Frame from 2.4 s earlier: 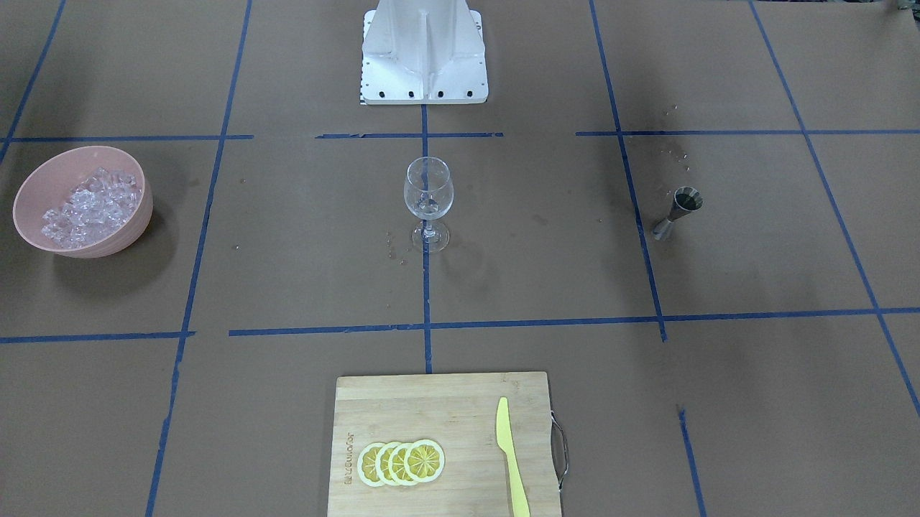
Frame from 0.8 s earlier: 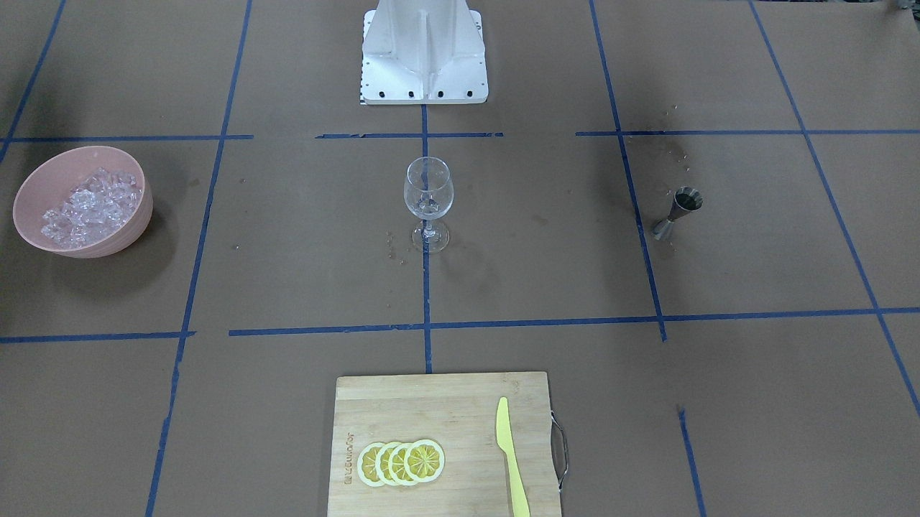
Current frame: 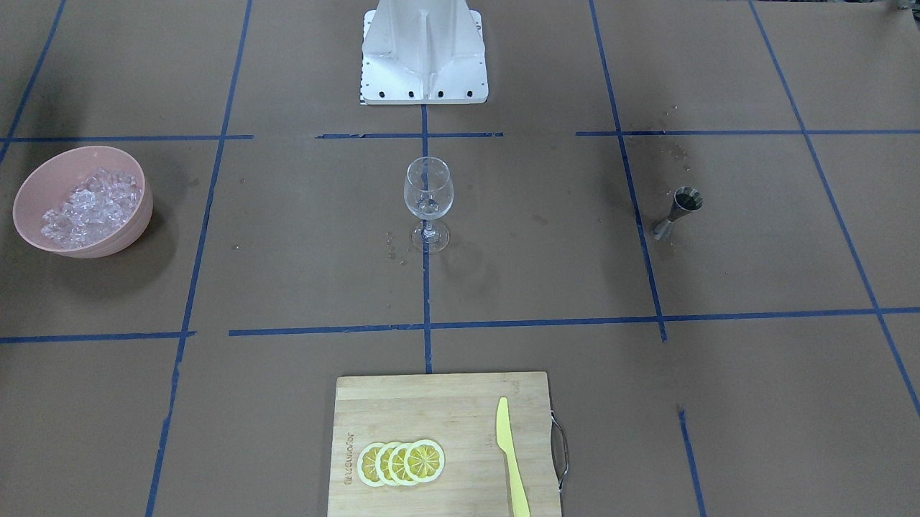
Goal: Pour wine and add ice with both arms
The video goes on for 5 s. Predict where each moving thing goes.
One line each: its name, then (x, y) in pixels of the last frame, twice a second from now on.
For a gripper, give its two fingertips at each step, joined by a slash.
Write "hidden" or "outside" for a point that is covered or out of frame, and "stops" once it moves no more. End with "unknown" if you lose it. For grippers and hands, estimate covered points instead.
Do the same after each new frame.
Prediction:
robot's left gripper: outside outside/(870, 162) (831, 188)/(767, 162) (791, 182)/(731, 161) (750, 189)/(696, 178) (726, 201)/(674, 192) (711, 212)/(661, 205) (701, 221)/(654, 215) (687, 225)/(662, 221) stops

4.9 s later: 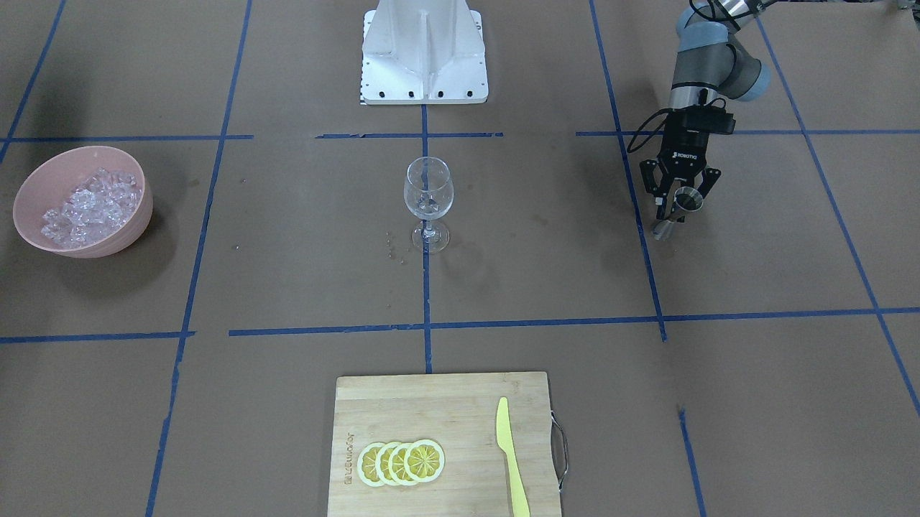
steel jigger: (677, 213) (677, 213) (677, 213) (676, 213) (676, 214) (673, 214) (669, 215) (666, 215) (615, 220) (561, 224) (531, 212)
robot's left gripper: (680, 223)/(661, 221) (680, 224)/(661, 221) (678, 224)/(662, 221) (676, 224)/(664, 222) (676, 222)/(665, 221) (677, 217)/(666, 215) (681, 217)/(670, 215) (670, 224)/(658, 221) (633, 231)/(622, 227) (569, 235)/(558, 231) (538, 231)/(528, 228)

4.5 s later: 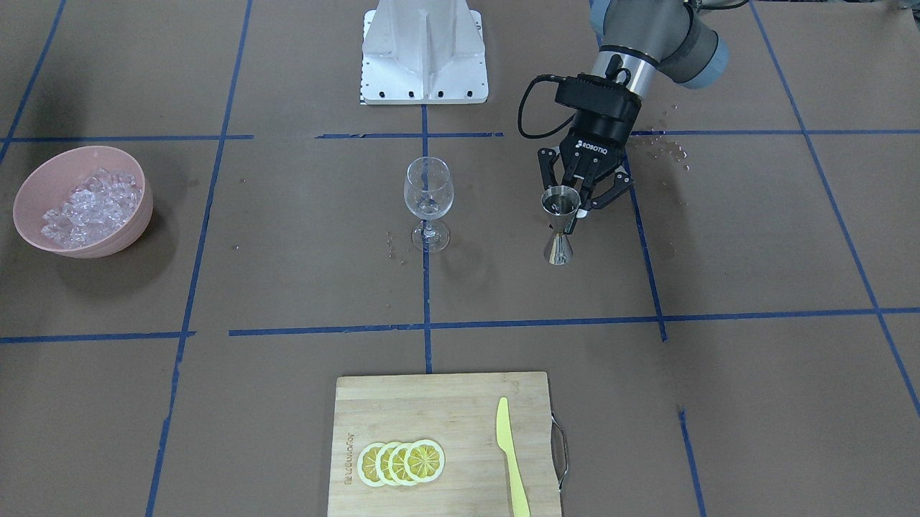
steel jigger: (559, 224) (530, 212) (500, 199) (480, 190) (471, 186) (469, 185) (468, 185) (463, 179) (457, 174) (451, 170) (441, 172)
robot's left gripper: (567, 235)/(557, 231) (537, 230)/(526, 227) (508, 209)/(499, 207) (492, 199)/(485, 199) (483, 194)/(479, 195) (482, 198)/(479, 199) (480, 193)/(479, 196) (473, 186)/(473, 188) (469, 184)/(470, 187) (463, 173)/(462, 177) (451, 176)/(447, 177)

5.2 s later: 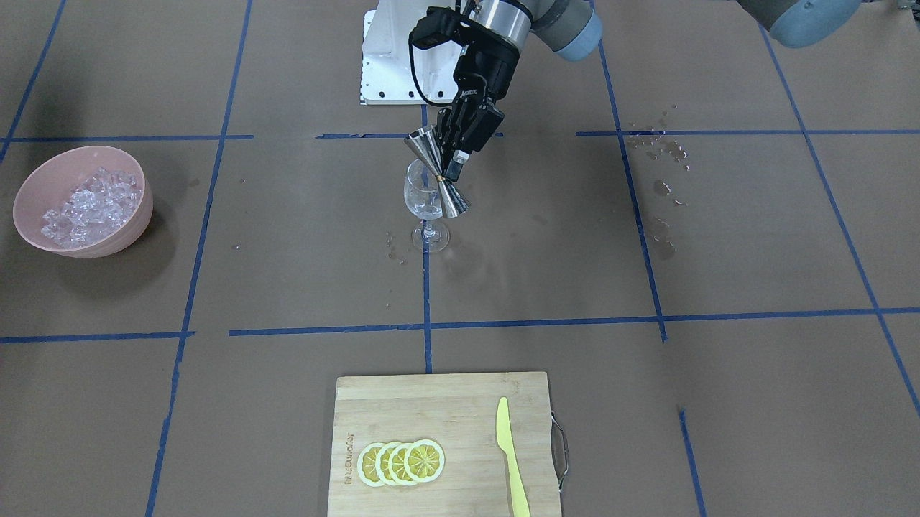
steel jigger: (437, 172) (498, 180) (561, 187) (629, 193) (693, 198) (692, 200) (692, 201) (689, 202) (686, 203) (680, 202) (673, 200)
robot's left gripper: (450, 181)/(444, 180) (501, 188)/(492, 186) (580, 199)/(570, 197) (675, 196)/(665, 193) (695, 206)/(686, 204) (688, 206)/(679, 204) (689, 208)/(680, 206) (685, 210)/(677, 208) (683, 211)/(674, 209) (678, 210)/(670, 208) (671, 207)/(663, 205)

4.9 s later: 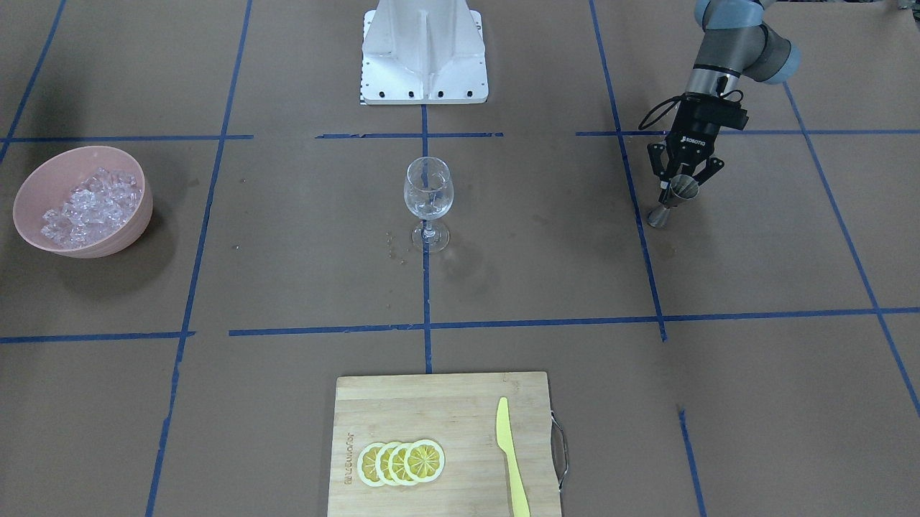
robot's left gripper: (671, 207)/(663, 205) (672, 207)/(659, 203) (705, 205)/(658, 195) (733, 196)/(682, 186) (737, 196)/(682, 182) (862, 231)/(792, 216) outside outside outside outside outside
robot's right gripper: outside outside outside outside outside outside outside outside outside (11, 185)/outside (71, 187)/(18, 200)

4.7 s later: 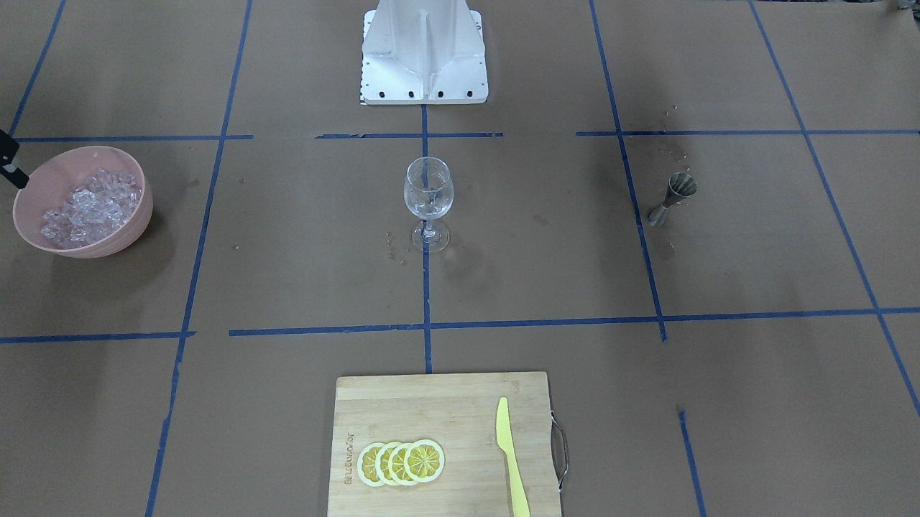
clear ice cube: (109, 190) (109, 190) (109, 190) (109, 190) (109, 189) (108, 189) (108, 188) (203, 171) (318, 150) (380, 146) (418, 147)
robot's right gripper: (36, 186)/outside (82, 186)/(32, 200) (101, 191)/(60, 203) (104, 196)/(64, 208) (112, 196)/(77, 208) (108, 200)/(93, 205) (120, 190)/(105, 196) (195, 178)/(178, 185) (339, 146)/(322, 151) (422, 139)/(404, 142) (440, 142)/(422, 146)

